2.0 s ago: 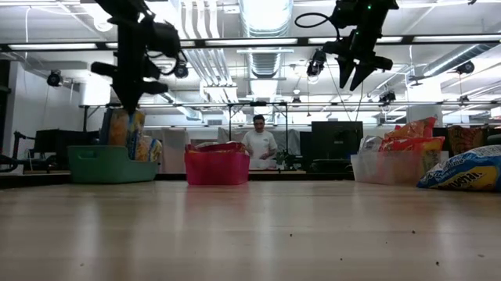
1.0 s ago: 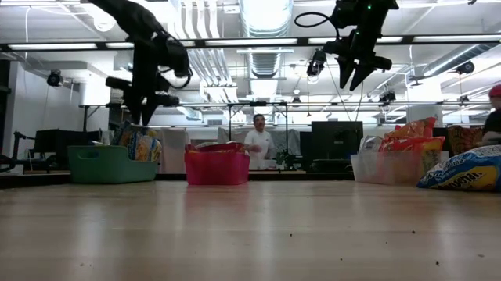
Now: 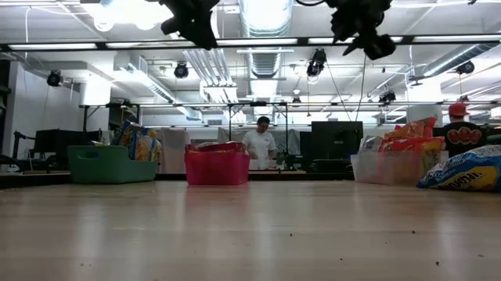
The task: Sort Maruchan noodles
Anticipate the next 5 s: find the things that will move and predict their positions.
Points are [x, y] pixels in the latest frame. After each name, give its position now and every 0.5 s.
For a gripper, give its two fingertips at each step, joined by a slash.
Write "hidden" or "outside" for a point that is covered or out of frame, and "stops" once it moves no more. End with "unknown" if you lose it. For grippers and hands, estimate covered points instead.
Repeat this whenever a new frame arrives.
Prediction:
blue and yellow noodle packet: [470, 169] [470, 169] [470, 170] [458, 169] [403, 150] [310, 83] [263, 34] [256, 39] [246, 44] [236, 49] [206, 65]
robot's left gripper: [209, 48]/[214, 46] [209, 49]/[214, 47] [209, 49]/[214, 47] [209, 49]/[214, 47] [212, 46]/[218, 43] [232, 15]/[236, 9] outside [241, 29]/[239, 11] [248, 35]/[247, 24] [244, 27]/[244, 26] [191, 59]/[191, 59]
robot's right gripper: [333, 45]/[341, 54] [395, 77]/[404, 82] [464, 118]/[483, 120] [454, 162]/[476, 161] [430, 147]/[430, 147] [304, 50]/[304, 50] [265, 4]/[265, 4] [261, 8]/[261, 8] [261, 8]/[261, 8] [260, 14]/[260, 23] [265, 3]/[265, 26]

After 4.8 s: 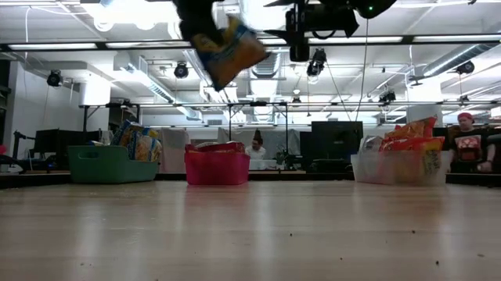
blue and yellow noodle packet: [229, 52] [170, 84] [110, 116] [111, 134] [106, 147] [102, 151] stops
robot's left gripper: [222, 41]/[222, 41] [145, 77]/[145, 77] [117, 104]/[117, 104] [109, 128]/[109, 128] [114, 136]/[113, 138] [137, 105]/[141, 103] [141, 64]/[150, 56] outside outside outside outside
robot's right gripper: [263, 8]/[264, 29] [265, 0]/[265, 23] outside/[265, 23] [265, 0]/[265, 23] [265, 0]/[265, 24] [265, 0]/[265, 24] [265, 5]/[264, 28] [259, 20]/[259, 43] [258, 21]/[259, 44] [260, 18]/[260, 41] [260, 18]/[260, 40]

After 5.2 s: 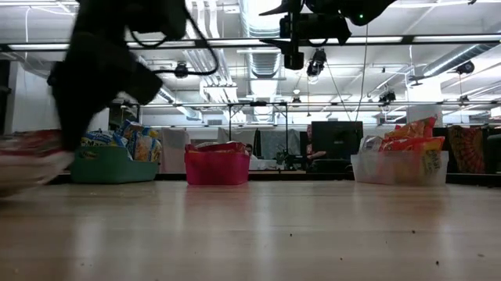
red and white noodle packet: [17, 162] [196, 140] [255, 176] [255, 176] [255, 176] [255, 176] [256, 176] [254, 173] [252, 147] [249, 117] [242, 112]
robot's left gripper: [66, 153]/[66, 153] [206, 95]/[206, 95] [226, 44]/[226, 44] [224, 30]/[224, 30] [239, 81]/[239, 81] [235, 150]/[235, 150] [229, 186]/[229, 186] [233, 185]/[233, 185] [235, 182]/[235, 182] [223, 129]/[223, 129] [208, 51]/[208, 51]
robot's right gripper: [260, 17]/[260, 38] [259, 16]/[261, 39] [273, 3]/[273, 28] [278, 46]/[287, 66] [282, 106]/[296, 122] [274, 148]/[292, 165] [265, 156]/[282, 175] [251, 147]/[262, 168] [256, 156]/[257, 157] [261, 110]/[261, 110] [242, 70]/[243, 70]

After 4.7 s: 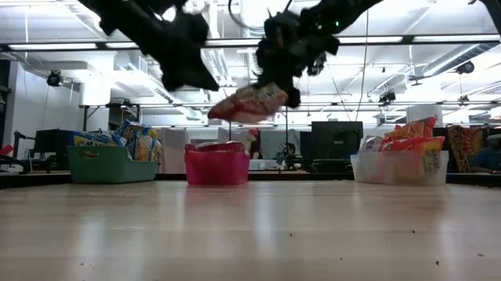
red and white noodle packet: [248, 105] [238, 117] [227, 130] [220, 138] [214, 142] stops
robot's left gripper: [219, 94]/[219, 94] [194, 36]/[194, 36] [187, 31]/[187, 31] [190, 36]/[190, 36] [184, 31]/[184, 31] [143, 5]/[143, 5] [122, 16]/[122, 16] [124, 28]/[124, 28] [125, 31]/[125, 31] [125, 50]/[125, 50] [126, 73]/[126, 73]
robot's right gripper: [257, 88]/[257, 88] [235, 71]/[235, 71] [231, 115]/[231, 115] [220, 117]/[226, 121] [216, 86]/[217, 88] [228, 33]/[228, 33] [256, 31]/[256, 31] [306, 41]/[306, 41] [360, 56]/[360, 56] [391, 71]/[391, 71] [385, 88]/[385, 88]

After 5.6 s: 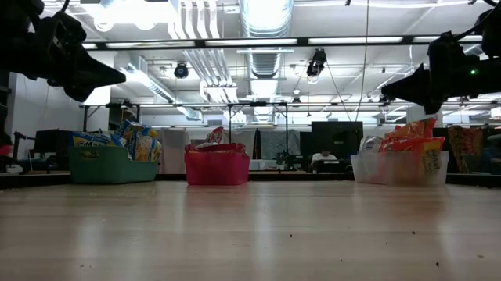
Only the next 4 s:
robot's right gripper: [381, 101]/[381, 101] [381, 100]/[381, 101] [384, 86]/[384, 86] stops

